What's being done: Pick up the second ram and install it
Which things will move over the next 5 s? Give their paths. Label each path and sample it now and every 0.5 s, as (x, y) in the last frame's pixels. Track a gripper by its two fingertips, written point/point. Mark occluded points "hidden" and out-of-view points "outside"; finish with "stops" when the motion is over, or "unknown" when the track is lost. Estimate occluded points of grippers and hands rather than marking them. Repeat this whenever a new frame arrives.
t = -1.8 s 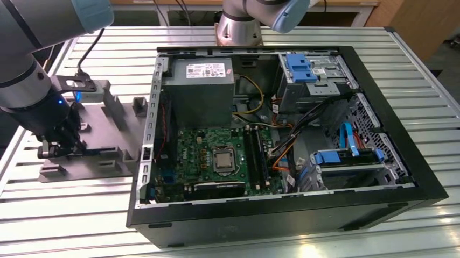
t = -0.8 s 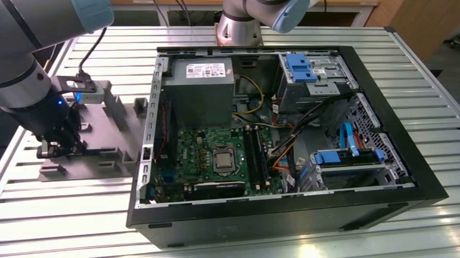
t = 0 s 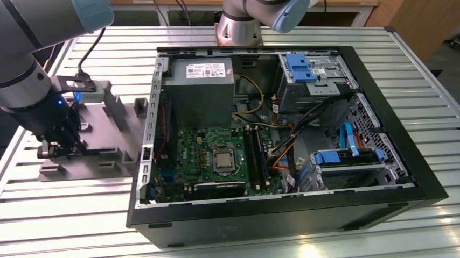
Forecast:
RAM stick: (82, 153) (82, 153) (81, 152) (81, 152) (81, 152) (81, 151) (80, 150) (79, 149) (79, 148) stops
gripper: (82, 153)/(82, 154) (82, 153)/(82, 154) (81, 152)/(81, 153) (81, 152)/(81, 153) (81, 152)/(81, 152) (81, 152)/(81, 152) (80, 151)/(80, 151) (79, 150)/(79, 150) (78, 148)/(78, 149) stops

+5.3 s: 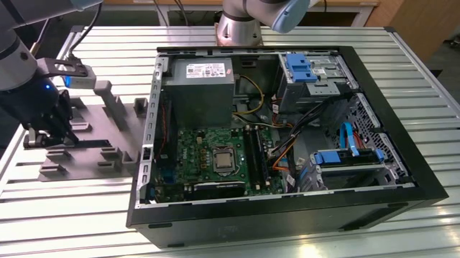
RAM stick: (76, 145) (75, 143) (74, 142) (73, 140) (72, 139) (71, 138) (70, 136) (68, 134) (67, 133) (65, 131) (64, 130)
gripper: (75, 145)/(75, 146) (73, 144)/(73, 144) (72, 142)/(72, 143) (71, 141)/(70, 141) (69, 139)/(69, 140) (68, 138)/(68, 138) (66, 136)/(66, 137) (65, 135)/(65, 135) (64, 133)/(63, 134) (62, 132)/(62, 133) (61, 130)/(61, 131)

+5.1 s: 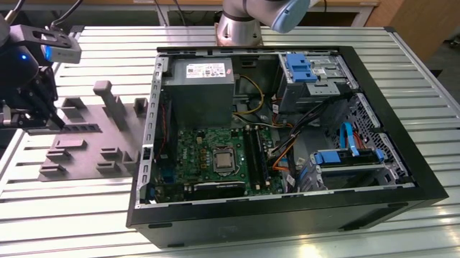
RAM stick: (63, 130) (62, 128) (61, 127) (59, 125) (58, 124) (56, 122) (54, 120) (52, 118) (51, 116) (49, 114) (47, 113)
gripper: (61, 130)/(61, 131) (59, 129)/(59, 129) (58, 127)/(58, 128) (57, 126)/(56, 126) (55, 124)/(55, 125) (53, 123)/(53, 123) (52, 121)/(52, 121) (50, 119)/(50, 120) (49, 117)/(48, 118) (47, 115)/(46, 116) (45, 113)/(45, 114)

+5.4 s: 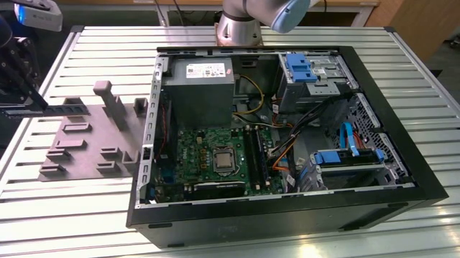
RAM stick: (46, 111) (44, 110) (42, 108) (41, 105) (38, 102) (36, 99) (33, 97) (30, 94) (28, 91) (25, 88) (23, 86)
gripper: (44, 112)/(43, 113) (42, 110)/(42, 111) (40, 108)/(40, 109) (38, 106)/(37, 107) (35, 103)/(35, 104) (33, 101)/(32, 101) (30, 98)/(30, 99) (28, 95)/(27, 96) (25, 93)/(25, 93) (23, 90)/(22, 91) (20, 87)/(19, 88)

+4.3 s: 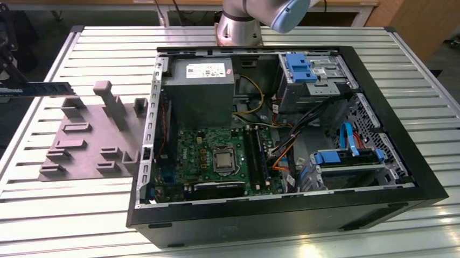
RAM stick: (26, 90) (24, 87) (22, 84) (20, 81) (20, 80) (20, 80) (22, 80) (25, 80) (28, 80) (32, 80) (35, 80)
gripper: (24, 91)/(23, 92) (21, 88)/(21, 89) (18, 85)/(18, 86) (16, 82)/(15, 83) (15, 81)/(14, 82) (15, 81)/(15, 82) (18, 81)/(17, 82) (21, 81)/(21, 82) (24, 81)/(24, 82) (28, 81)/(28, 82) (32, 81)/(31, 82)

